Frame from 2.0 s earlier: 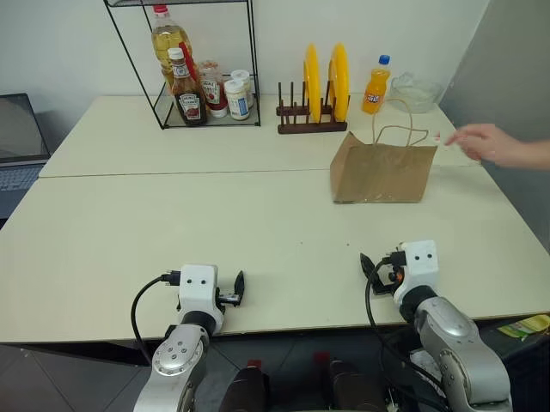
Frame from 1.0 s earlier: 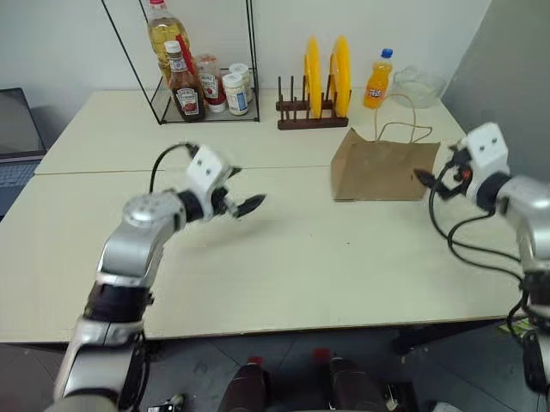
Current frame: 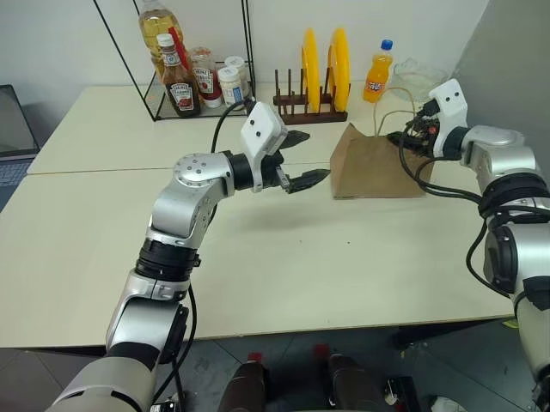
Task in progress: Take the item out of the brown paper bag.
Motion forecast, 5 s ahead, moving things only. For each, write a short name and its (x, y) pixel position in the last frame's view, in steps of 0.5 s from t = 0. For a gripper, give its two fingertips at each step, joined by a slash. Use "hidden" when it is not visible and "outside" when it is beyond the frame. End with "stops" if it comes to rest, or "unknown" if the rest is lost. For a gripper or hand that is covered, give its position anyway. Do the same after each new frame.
brown paper bag: (379, 164) (375, 165) (375, 161) (348, 159) (304, 158) (260, 157) (238, 176) (256, 179) (266, 182) (275, 185) (276, 188)
left gripper: (331, 171)/(310, 136) (332, 166)/(310, 130) (325, 157)/(301, 124) (302, 164)/(276, 135) (268, 179)/(237, 156) (233, 193)/(198, 177) (220, 206)/(183, 192) (219, 203)/(180, 191) (231, 196)/(195, 182) stops
right gripper: (386, 136)/(406, 124) (384, 131)/(390, 127) (378, 118)/(381, 116) (346, 111)/(350, 108) (296, 104)/(299, 101) (246, 97)/(249, 94) (231, 121)/(234, 118) (254, 133)/(257, 130) (269, 144)/(272, 141) (268, 147)/(271, 144) (264, 156)/(268, 153)

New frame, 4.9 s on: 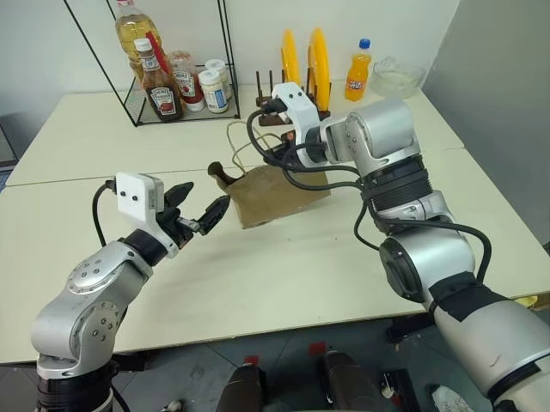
brown paper bag: (275, 188) (281, 190) (282, 191) (284, 192) (292, 192) (299, 192) (299, 206) (300, 239) (301, 252) stops
left gripper: (230, 196)/(193, 182) (233, 195)/(197, 181) (235, 194)/(199, 180) (235, 193)/(198, 180) (243, 164)/(207, 147) (251, 135)/(216, 113) (270, 155)/(249, 126) (278, 202)/(278, 162) (274, 251)/(290, 208) (288, 294)/(312, 256) (320, 280)/(332, 251)
right gripper: (263, 157)/(266, 154) (269, 152)/(272, 149) (266, 146)/(273, 139) (277, 157)/(284, 140) (299, 182)/(316, 161) (321, 208)/(347, 183) (345, 219)/(379, 196) (370, 212)/(405, 191) (364, 237)/(388, 207) (360, 282)/(367, 239) (359, 299)/(361, 253)

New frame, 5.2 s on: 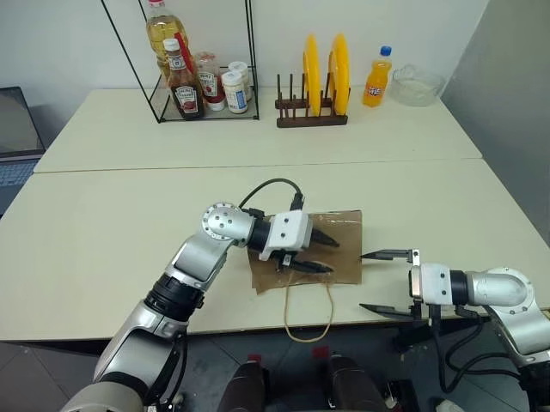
brown paper bag: (304, 252) (306, 234) (306, 233) (308, 232) (316, 220) (319, 215) (315, 215) (316, 215) (315, 215) (319, 215) (321, 217)
left gripper: (333, 271)/(339, 245) (339, 221)/(340, 217) (337, 216)/(338, 213) (336, 208)/(337, 204) (337, 172)/(337, 169) (335, 147)/(335, 144) (335, 119)/(335, 115) (334, 127)/(334, 124) (339, 131)/(339, 128) (344, 127)/(344, 124) (347, 128)/(347, 125)
right gripper: (358, 304)/(360, 257) (343, 311)/(335, 273) (314, 294)/(311, 268) (310, 291)/(310, 288) (317, 290)/(317, 287) (318, 289)/(318, 286) (321, 294)/(319, 287) (335, 296)/(332, 268) (332, 260)/(343, 215) (273, 233)/(286, 204) (290, 234)/(303, 204)

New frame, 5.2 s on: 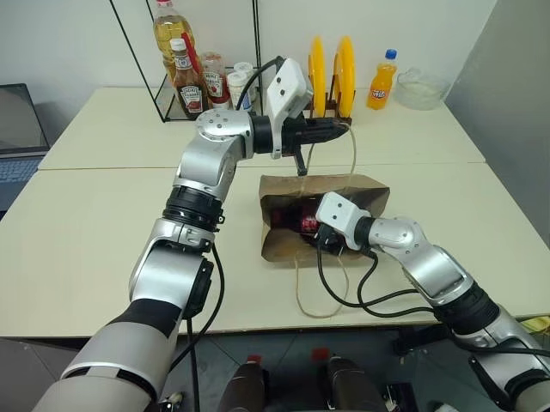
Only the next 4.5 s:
brown paper bag: (321, 218) (323, 222) (322, 220) (323, 212) (325, 204) (318, 205) (316, 201) (318, 193) (311, 189) (316, 190)
cola bottle with red cap: (310, 220) (313, 222) (320, 221) (364, 171) (433, 90) (435, 177) (437, 214) (440, 218) (436, 218) (441, 221)
left gripper: (349, 129)/(349, 125) (351, 128)/(351, 124) (343, 128)/(343, 125) (334, 129)/(334, 126) (330, 130)/(330, 127) (332, 132)/(332, 128) (325, 131)/(321, 124) (313, 130)/(301, 116) (276, 131)/(252, 103) (222, 219)/(177, 207)
right gripper: (297, 234)/(309, 204) (314, 238)/(319, 208) (326, 236)/(329, 208) (361, 190)/(375, 163) (410, 115)/(443, 88) (426, 193)/(447, 169) (414, 221)/(434, 199) (383, 217)/(410, 193) (376, 215)/(407, 196) (371, 224)/(409, 211)

